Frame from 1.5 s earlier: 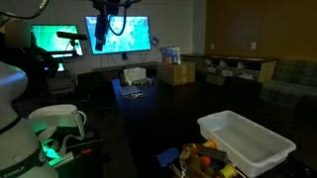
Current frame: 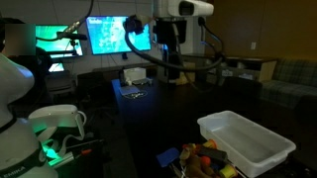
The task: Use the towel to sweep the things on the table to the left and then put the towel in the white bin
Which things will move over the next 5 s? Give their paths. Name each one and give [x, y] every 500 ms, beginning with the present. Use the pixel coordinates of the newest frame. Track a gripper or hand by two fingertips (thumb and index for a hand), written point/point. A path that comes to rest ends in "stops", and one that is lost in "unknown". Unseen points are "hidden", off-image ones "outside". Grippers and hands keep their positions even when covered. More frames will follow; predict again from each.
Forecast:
gripper: [173, 90]/[169, 77] [210, 145]/[201, 122] outside/[215, 174] outside outside outside outside outside outside outside outside

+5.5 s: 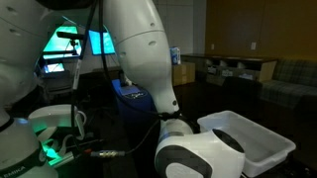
white towel: hidden hidden [149, 175] [144, 163] [141, 145] [140, 131] [138, 119] [143, 109] [155, 104] [171, 103] [198, 126]
blue plastic scoop: hidden hidden hidden [171, 147] [170, 142] stops
operator's hand: [10, 105]/[13, 106] [27, 97]/[31, 100] [42, 89]/[47, 92] [56, 85]/[61, 88] [65, 81]/[70, 84] [67, 75]/[71, 78] [64, 65]/[67, 68] [49, 55]/[53, 58] [31, 50]/[36, 53] [15, 48]/[21, 51] [13, 53]/[18, 56]
gripper: outside outside outside [146, 156]/[147, 154] [142, 136]/[142, 135] [137, 123]/[137, 122] [137, 110]/[137, 109] [144, 98]/[144, 97] [153, 87]/[153, 85] [170, 86]/[170, 84] [194, 102]/[195, 100]

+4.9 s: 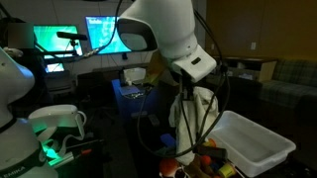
white towel: [192, 121] [237, 158] hidden hidden hidden hidden hidden hidden [175, 174] [170, 168] [169, 159]
brown plush toy: [196, 164] [196, 164] [196, 164] [196, 164] [196, 164] [196, 164] [196, 164] [196, 164] [196, 161] [194, 154] [192, 145]
red-capped plush doll: [170, 168] [170, 168] [170, 168] [170, 168] [170, 168] [170, 168] [170, 168] [170, 168] [165, 161] [162, 150] [162, 139]
yellow tub with orange lid: [209, 144] [209, 144] hidden hidden hidden hidden hidden [209, 144] [209, 143] [209, 141] [212, 137]
dark grey eraser block: [213, 152] hidden hidden hidden hidden hidden hidden [213, 152] [213, 151] [212, 148] [213, 143]
white cord: [185, 174] [185, 174] [185, 174] [185, 174] [185, 174] [185, 174] hidden hidden hidden hidden [200, 172]
operator's hand: [13, 53]/[18, 56] outside outside outside [23, 99]/[28, 102] [21, 99]/[25, 102] [18, 99]/[22, 102] [31, 96]/[36, 99] [40, 93]/[45, 97] [50, 90]/[55, 93] [65, 86]/[69, 89]
gripper: [191, 100]/[191, 97] [229, 145]/[230, 141] outside outside outside outside outside outside outside [170, 165]/[171, 163] [173, 151]/[174, 149]

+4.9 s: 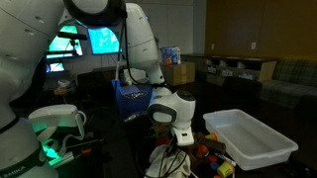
white towel: [168, 163] [169, 148] [164, 136] [156, 125] [152, 119] [159, 111] [173, 106] [192, 114] [216, 136] [239, 163] hidden
brown plush toy: [192, 147] [192, 137] [193, 135] stops
blue plastic scoop: hidden [167, 123] hidden [165, 113] [166, 111] [166, 111] [166, 111] [166, 111] [166, 111] [166, 111] hidden
red-capped plush doll: [162, 142] [163, 132] [157, 124] hidden hidden hidden [147, 117] stops
yellow tub with orange lid: [211, 138] [215, 133] [215, 133] [215, 133] [215, 133] [215, 133] [215, 133] [215, 133] hidden hidden hidden
white cord: [198, 174] [205, 167] [201, 162] [198, 159] stops
yellow pencil: hidden [186, 159] [180, 149] [176, 146] stops
operator's hand: [62, 87]/[67, 90] [70, 84]/[74, 87] [73, 80]/[77, 83] [75, 75]/[79, 78] [74, 69]/[78, 72] [65, 61]/[69, 64] [46, 54]/[51, 57] [29, 52]/[34, 55] [27, 60]/[32, 62] [32, 75]/[36, 78] [30, 87]/[36, 90]
gripper: [172, 156]/[173, 154] [173, 139]/[174, 138] [166, 128]/[166, 126] [156, 117]/[156, 116] [151, 110]/[152, 109] [160, 101]/[160, 100] [174, 93]/[174, 92] [191, 95]/[191, 93] [215, 114]/[216, 112] [238, 159]/[239, 156] outside

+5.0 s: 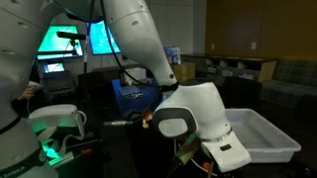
white towel: hidden hidden [208, 171] [203, 162] [194, 152] [187, 144] [191, 138] [177, 127] [143, 116] [123, 117] [126, 130]
brown plush toy: [194, 133] [194, 133] [194, 133] [193, 132] [191, 128] [189, 125] stops
yellow tub with pink lid: hidden hidden [224, 165] [223, 159] [219, 154] [215, 155] stops
white cord: [198, 158] [198, 158] [198, 158] [193, 152] [190, 144] [187, 138] stops
yellow pencil: [175, 145] [175, 145] [175, 145] [173, 145] [162, 145] [152, 145] [144, 144] [139, 144] stops
operator's hand: [30, 87]/[36, 90] [41, 89]/[46, 92] [52, 89]/[57, 92] [62, 84]/[67, 87] [68, 82]/[72, 85] [61, 76]/[66, 78] [45, 64]/[50, 66] [29, 50]/[34, 53] [36, 57]/[42, 60] [48, 68]/[53, 71] [52, 72]/[57, 75]
gripper: outside outside [206, 170]/[207, 168] [205, 154]/[206, 152] [193, 138]/[193, 137] [184, 130]/[184, 128] [193, 126]/[193, 125] [182, 110]/[183, 108] [149, 98]/[149, 96] [110, 100]/[110, 99] [117, 116]/[117, 114]

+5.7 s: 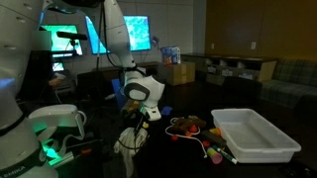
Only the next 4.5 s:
white towel: [130, 147] [139, 144] [146, 134] [149, 122] [152, 108] [157, 110] [165, 134] [171, 158] [162, 170] [151, 168]
yellow pencil: [139, 144] hidden [153, 146] stops
operator's hand: [57, 78]/[63, 81] [68, 73]/[72, 76] [70, 68]/[75, 71] [63, 55]/[68, 58] [49, 49]/[54, 52] [33, 53]/[38, 56] [33, 67]/[38, 70] [34, 80]/[38, 83] [34, 84]/[40, 87] [40, 84]/[45, 87]
gripper: [135, 135]/[135, 133] [148, 130]/[149, 129] [151, 119]/[151, 118] [151, 107]/[151, 106] [151, 91]/[150, 90] [157, 89]/[157, 88] [170, 112]/[171, 110] [172, 147]/[173, 145] [157, 170]/[158, 168] [144, 167]/[145, 165]

